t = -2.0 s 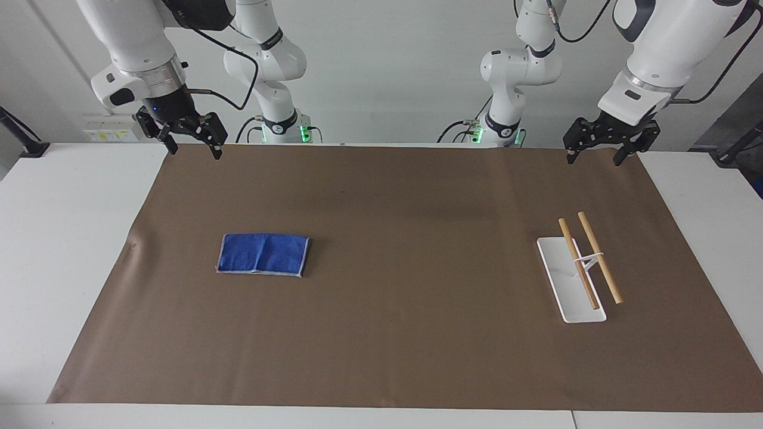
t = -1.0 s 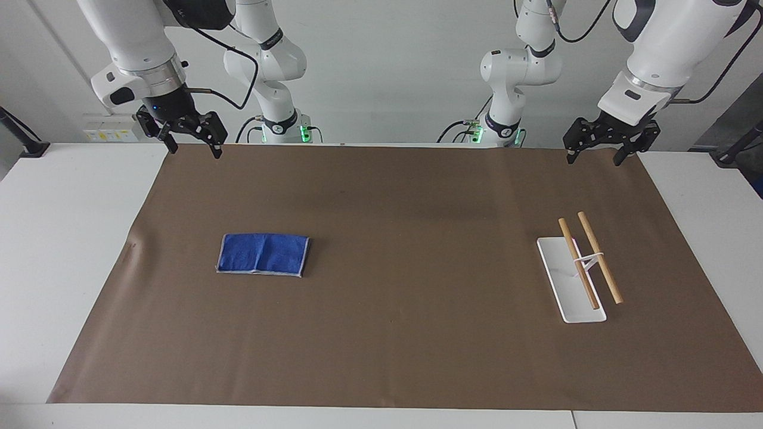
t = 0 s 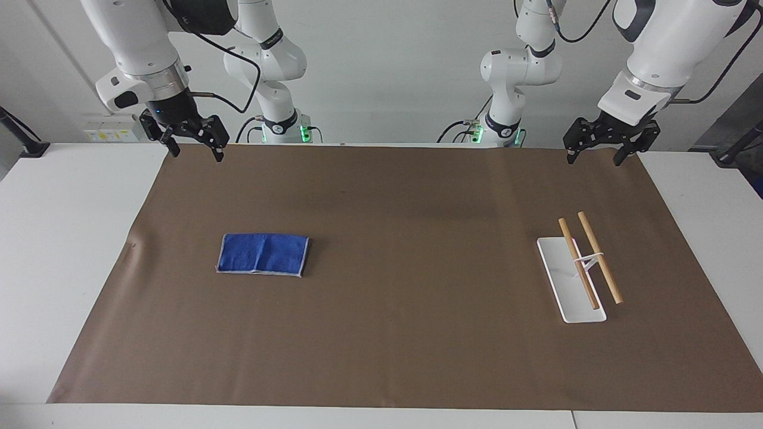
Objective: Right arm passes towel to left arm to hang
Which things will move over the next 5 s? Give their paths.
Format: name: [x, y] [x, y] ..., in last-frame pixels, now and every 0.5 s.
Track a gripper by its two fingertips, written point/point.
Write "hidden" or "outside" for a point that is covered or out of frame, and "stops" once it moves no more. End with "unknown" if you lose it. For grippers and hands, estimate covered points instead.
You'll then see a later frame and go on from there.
blue towel: [263, 254] [263, 254] [263, 254] [263, 254] [263, 254] [264, 255] [279, 256] [297, 255] [363, 237] [412, 209] [435, 189]
left gripper: [176, 156]/[221, 161] [190, 180]/[233, 184] [231, 244]/[269, 243] [238, 255]/[275, 253] [242, 259]/[277, 256] [250, 259]/[269, 258] [266, 253]/[274, 251] [290, 247]/[294, 244] [350, 229]/[352, 225] [401, 204]/[402, 201] [423, 185]/[424, 181]
right gripper: [570, 163]/[616, 164] [570, 163]/[616, 164] [570, 163]/[616, 164] [570, 163]/[616, 164] [570, 163]/[616, 164] [570, 163]/[616, 164] [570, 163]/[616, 164] [570, 163]/[616, 164] [570, 163]/[616, 164] [567, 163]/[613, 164] [537, 172]/[574, 170]

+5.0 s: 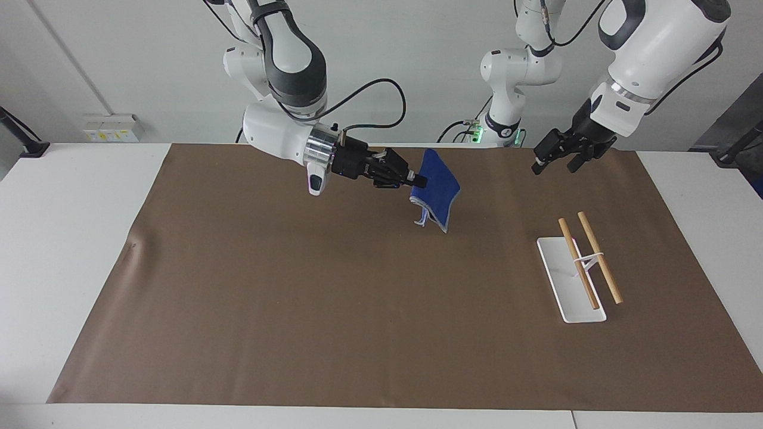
blue towel: [436, 188] [439, 186] [439, 186] [440, 186] [441, 187] [442, 189] [449, 206] [510, 241] [558, 263] [589, 271] [614, 271]
left gripper: [424, 184]/[426, 180] [428, 181]/[429, 176] [428, 181]/[429, 176] [430, 181]/[432, 176] [430, 181]/[432, 176] [429, 184]/[430, 179] [419, 203]/[429, 192] [362, 232]/[393, 215] [301, 244]/[341, 231] [256, 231]/[302, 227] [169, 171]/[214, 179]
right gripper: [535, 173]/[571, 170] [489, 178]/[497, 169] [465, 182]/[466, 162] [461, 190]/[450, 160] [454, 185]/[452, 179] [458, 186]/[456, 181] [472, 187]/[468, 183] [530, 225]/[527, 222] [587, 246]/[582, 244] [624, 254]/[620, 253] [664, 256]/[660, 254]

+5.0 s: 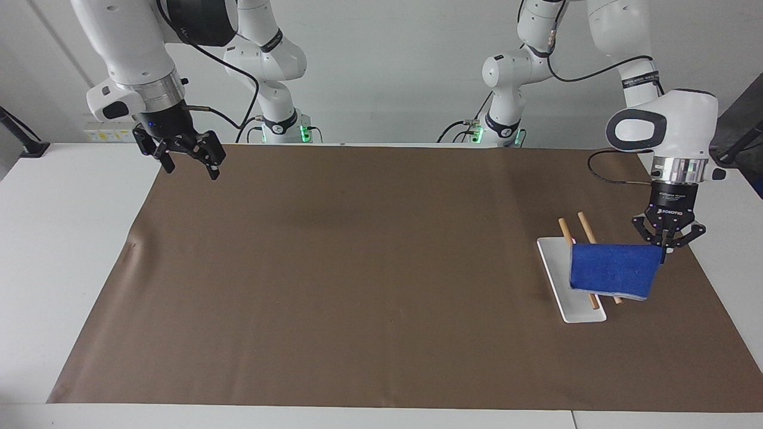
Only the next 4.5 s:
blue towel: [614, 271] [610, 272] [603, 273] [597, 277] [592, 281] stops
left gripper: [169, 172]/[215, 179] [167, 170]/[211, 179] [149, 162]/[193, 170] [146, 160]/[190, 168] [149, 158]/[193, 166] stops
right gripper: [664, 256]/[660, 254] [659, 259]/[656, 256] [651, 260]/[647, 257] [669, 264]/[634, 254] [682, 264]/[630, 249] [683, 259]/[633, 242] [620, 261]/[598, 239] [581, 243]/[604, 233] [575, 222]/[618, 219] [575, 205]/[622, 205]

